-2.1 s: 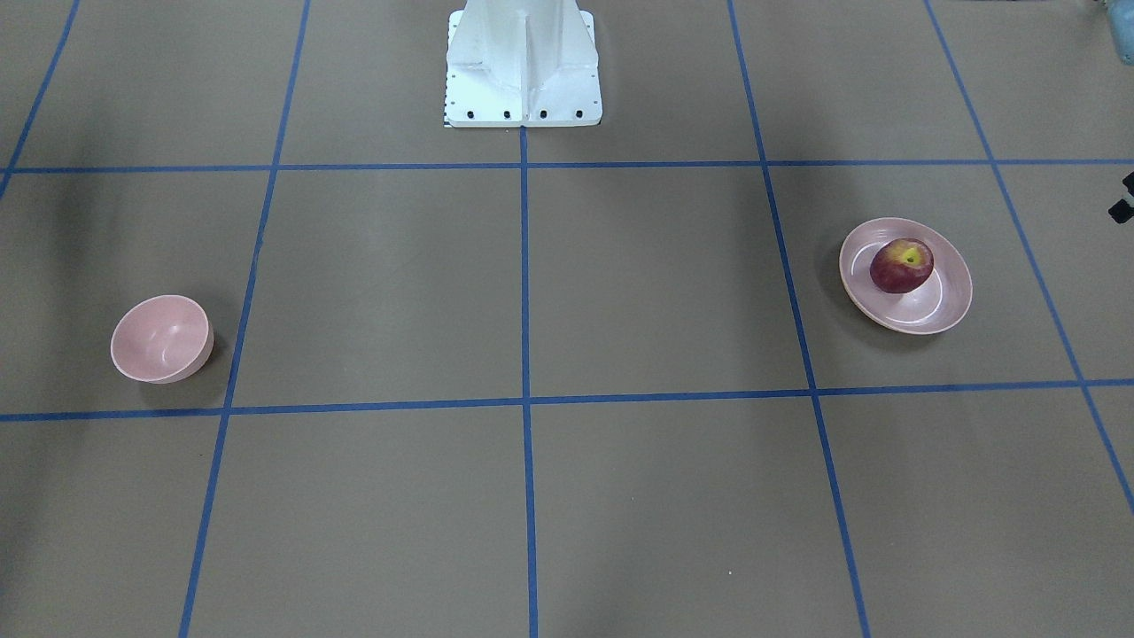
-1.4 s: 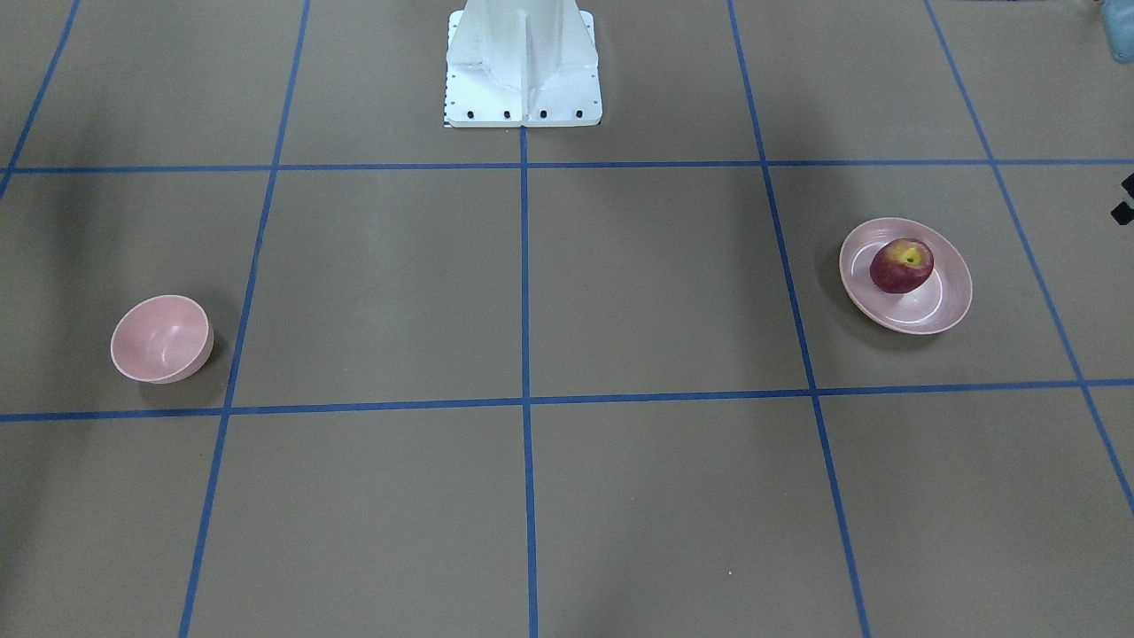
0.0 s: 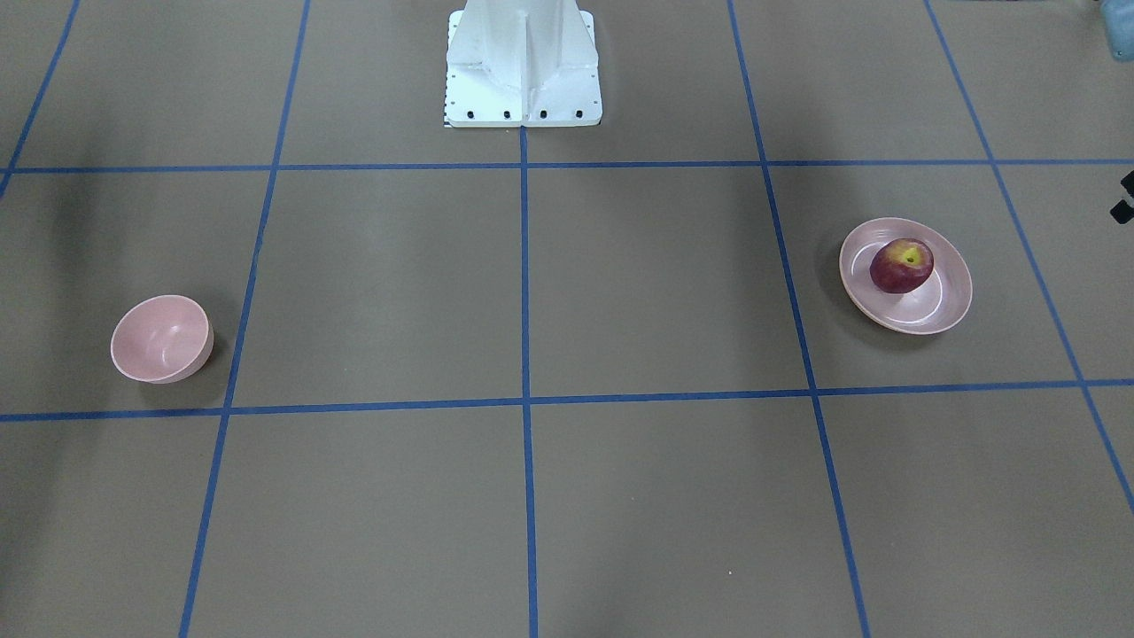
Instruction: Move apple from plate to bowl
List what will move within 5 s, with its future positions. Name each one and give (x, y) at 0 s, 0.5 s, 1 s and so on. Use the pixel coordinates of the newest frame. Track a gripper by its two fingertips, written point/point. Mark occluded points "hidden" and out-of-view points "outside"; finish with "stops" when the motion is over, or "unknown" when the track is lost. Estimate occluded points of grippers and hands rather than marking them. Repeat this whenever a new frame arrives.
small pink bowl: (161, 339) (161, 339) (161, 339) (161, 339) (161, 339) (161, 339) (161, 339) (161, 339) (165, 339) (183, 340) (291, 353)
robot's right gripper: outside outside (8, 242)/outside (16, 251)/outside (39, 268)/outside (69, 275)/(1, 290) (113, 315)/(52, 328) (143, 330)/(83, 341) (152, 334)/(102, 343) (139, 337)/(134, 338) (173, 330)/(170, 331)

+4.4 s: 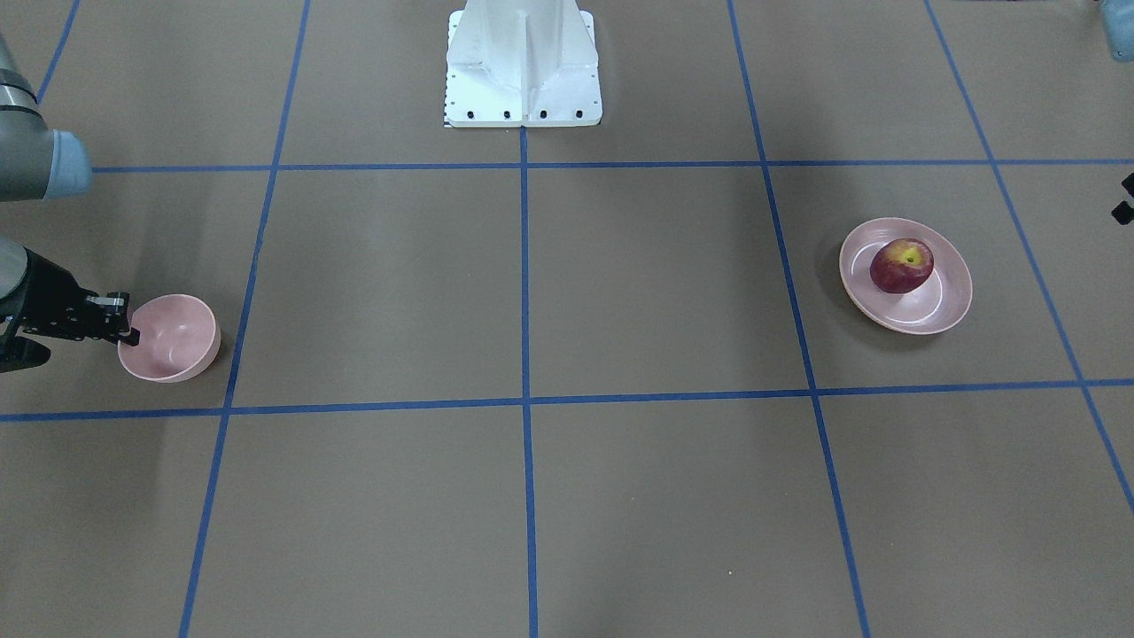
small pink bowl: (168, 339) (277, 351) (386, 364) (462, 378) (507, 394) (526, 401) stops
robot's left gripper: outside/(1119, 221) outside/(1120, 221) outside/(1120, 219) outside/(1117, 208) outside/(1113, 203) outside/(1112, 204) (1079, 235)/(1018, 232) (990, 246)/(930, 245) (956, 248)/(895, 248) stops
robot's right gripper: (139, 338)/(131, 340) (162, 329)/(159, 330) (315, 349)/(313, 349) (463, 384)/(460, 383) (487, 391)/(485, 391) (499, 387)/(474, 385) (405, 364)/(342, 361) (226, 309)/(163, 316) (119, 293)/(51, 307) (60, 266)/outside (27, 251)/outside

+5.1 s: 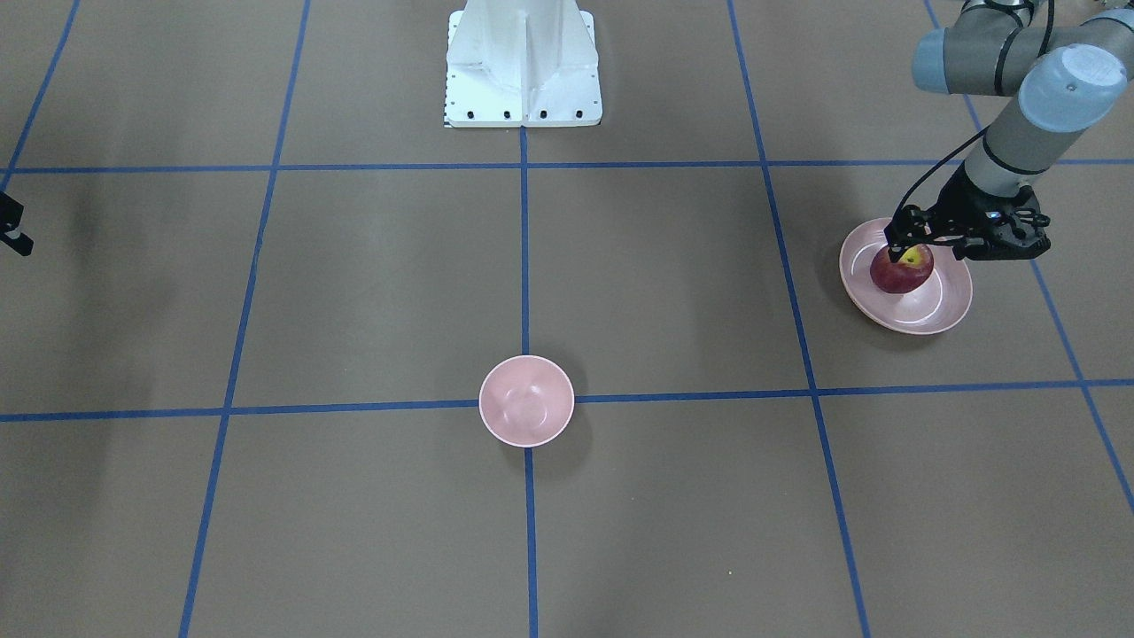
red apple: (902, 266) (902, 266) (900, 262) (895, 250) (890, 237) (801, 240) (651, 269) (520, 356) (514, 384) (518, 389) (522, 393)
robot's left gripper: (952, 257)/(892, 258) (942, 266)/(884, 266) (923, 268)/(867, 268) (916, 265)/(864, 265) (909, 242)/(863, 242) (838, 231)/(787, 231) (668, 257)/(608, 262) (553, 346)/(490, 349) (543, 376)/(482, 375) (553, 387)/(494, 386) (555, 385)/(497, 387)

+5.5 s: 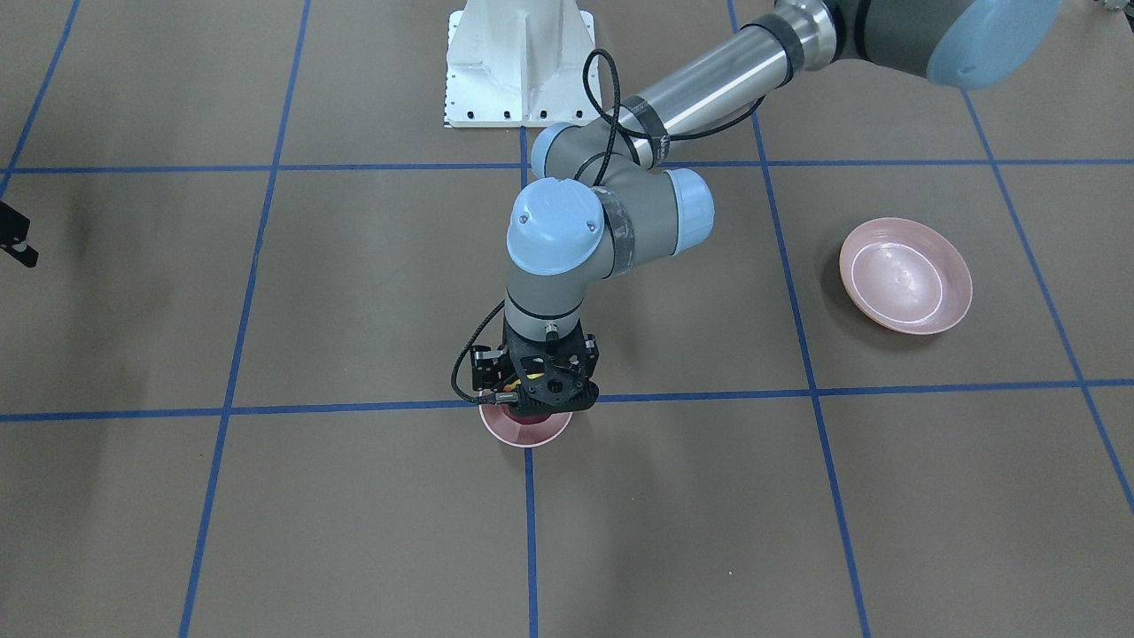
robot's left gripper: (557, 386)/(500, 392) (560, 385)/(493, 392) (587, 362)/(520, 366) (785, 311)/(717, 301) (1060, 294)/(986, 273) outside/(1088, 250) outside/(1090, 260) outside/(1095, 255) outside/(1104, 250) outside/(1090, 237) outside/(1089, 234)
robot's right gripper: (32, 262)/outside (32, 262)/outside (32, 262)/outside (31, 262)/outside (31, 261)/outside (21, 253)/outside (10, 241)/outside outside outside stops

